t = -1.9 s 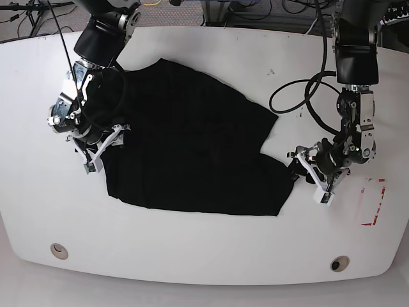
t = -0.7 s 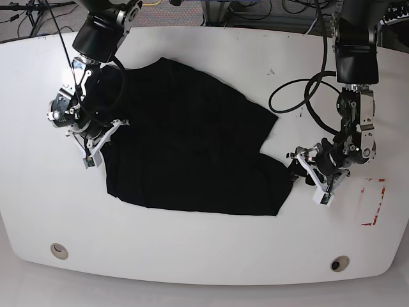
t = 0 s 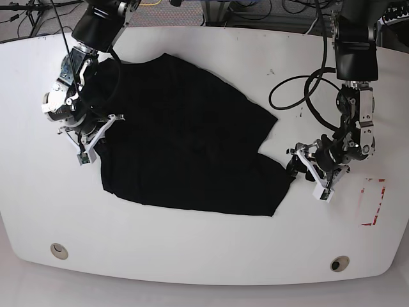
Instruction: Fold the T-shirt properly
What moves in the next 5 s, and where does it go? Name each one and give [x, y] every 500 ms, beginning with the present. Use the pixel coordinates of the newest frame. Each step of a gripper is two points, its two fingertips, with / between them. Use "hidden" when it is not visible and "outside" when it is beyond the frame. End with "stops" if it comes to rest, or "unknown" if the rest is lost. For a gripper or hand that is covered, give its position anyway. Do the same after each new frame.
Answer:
robot's left gripper: [306, 184]/[290, 179] [309, 184]/[293, 181] [309, 182]/[294, 182] [303, 180]/[288, 179] [298, 180]/[283, 179] [281, 182]/[273, 181] [281, 184]/[266, 181] [276, 190]/[268, 188] [269, 192]/[268, 192] [270, 189]/[270, 189] [279, 198]/[279, 197]
robot's right gripper: [107, 142]/[106, 142] [103, 142]/[101, 143] [100, 135]/[99, 135] [94, 137]/[93, 138] [97, 138]/[96, 138] [98, 137]/[96, 137] [98, 137]/[96, 137] [97, 139]/[96, 139] stops

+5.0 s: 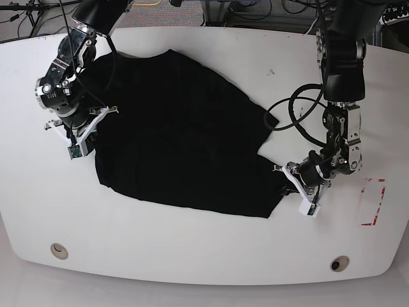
robot's left gripper: [279, 198]/[279, 197] [286, 199]/[275, 196] [287, 215]/[271, 210] [281, 222]/[259, 218] [291, 211]/[270, 210] [298, 207]/[279, 208] [304, 199]/[284, 200] [298, 194]/[279, 195] [293, 192]/[274, 194] [286, 190]/[266, 192] [276, 190]/[265, 190]

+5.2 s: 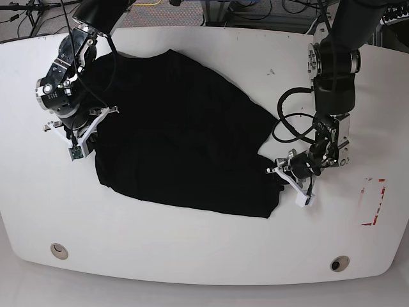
black T-shirt: [178, 136] [178, 136] [179, 137] [182, 137] [185, 136] [195, 143] [215, 173] [221, 206] [224, 228] [211, 259] [208, 272]
robot's left gripper: [273, 187]/[269, 188] [273, 184]/[272, 184] [279, 192]/[278, 192] [284, 192]/[283, 191] [292, 208]/[291, 207] [315, 221]/[313, 221] [347, 263]/[346, 263] [379, 290]/[378, 290] outside outside outside
robot's right gripper: [95, 141]/[93, 141] [94, 144]/[92, 144] [91, 153]/[89, 153] [89, 153]/[88, 153] [85, 162]/[83, 162] [84, 168]/[82, 168] [75, 198]/[73, 198] [54, 233]/[52, 233] [42, 267]/[40, 267] [16, 295]/[14, 295] outside

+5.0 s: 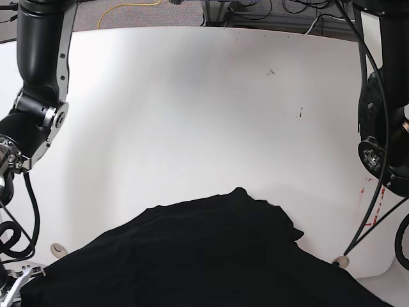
black T-shirt: [208, 272] [208, 267] [207, 251] [215, 247] [222, 229] [216, 200] [212, 175] [208, 150] [206, 127] [215, 114] [223, 108]
robot's left gripper: outside outside outside outside [393, 297]/[391, 297] [377, 255]/[376, 255] [371, 206]/[370, 206] [365, 166]/[364, 165] [364, 129]/[363, 129] [377, 103]/[376, 103] [382, 92]/[381, 92]
robot's right gripper: outside [23, 305]/[21, 306] [28, 285]/[26, 285] [36, 302]/[34, 303] [29, 255]/[28, 256] [29, 225]/[27, 225] [44, 190]/[42, 190] [50, 151]/[49, 152] [68, 115]/[67, 116] [88, 91]/[86, 91] [93, 88]/[91, 88]

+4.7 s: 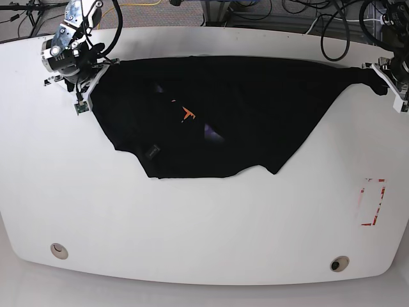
robot's left gripper: [378, 94]/[377, 93] [383, 93]/[382, 93] [384, 93]/[383, 93] [381, 95]/[380, 95] [382, 101]/[381, 100] stops
robot's right gripper: [91, 89]/[89, 89] [98, 86]/[96, 86] [120, 91]/[103, 97] [117, 95]/[94, 101] [99, 112]/[75, 115] [100, 129]/[76, 132] [123, 138]/[99, 143] [136, 146]/[112, 152] [146, 145]/[122, 151] [172, 143]/[148, 150] [184, 146]/[162, 153]

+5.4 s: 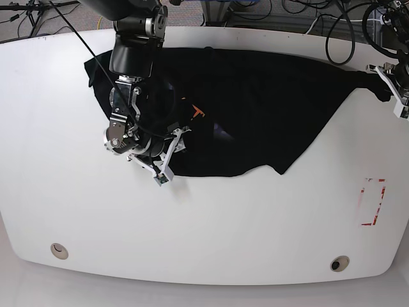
black T-shirt: [224, 104] [224, 104] [224, 102] [221, 109] [216, 131] [212, 154] [215, 165] [223, 170] [230, 172] [227, 168] [226, 165]
robot's left gripper: [381, 100]/[380, 100] [381, 101]/[380, 101] [381, 97]/[381, 97] [382, 103]/[381, 102] [381, 115]/[380, 115] [381, 173]/[380, 172] [360, 188]/[359, 188] [376, 228]/[375, 227] [385, 256]/[384, 256] [379, 230]/[377, 230] [383, 205]/[381, 205]
robot's right gripper: [187, 147]/[170, 154] [198, 143]/[178, 152] [182, 144]/[180, 145] [175, 153]/[173, 154] [155, 160]/[153, 161] [150, 187]/[148, 188] [129, 180]/[102, 194] [93, 202]/[68, 211] [67, 242]/[47, 248] [126, 232]/[101, 244] [184, 205]/[158, 219]

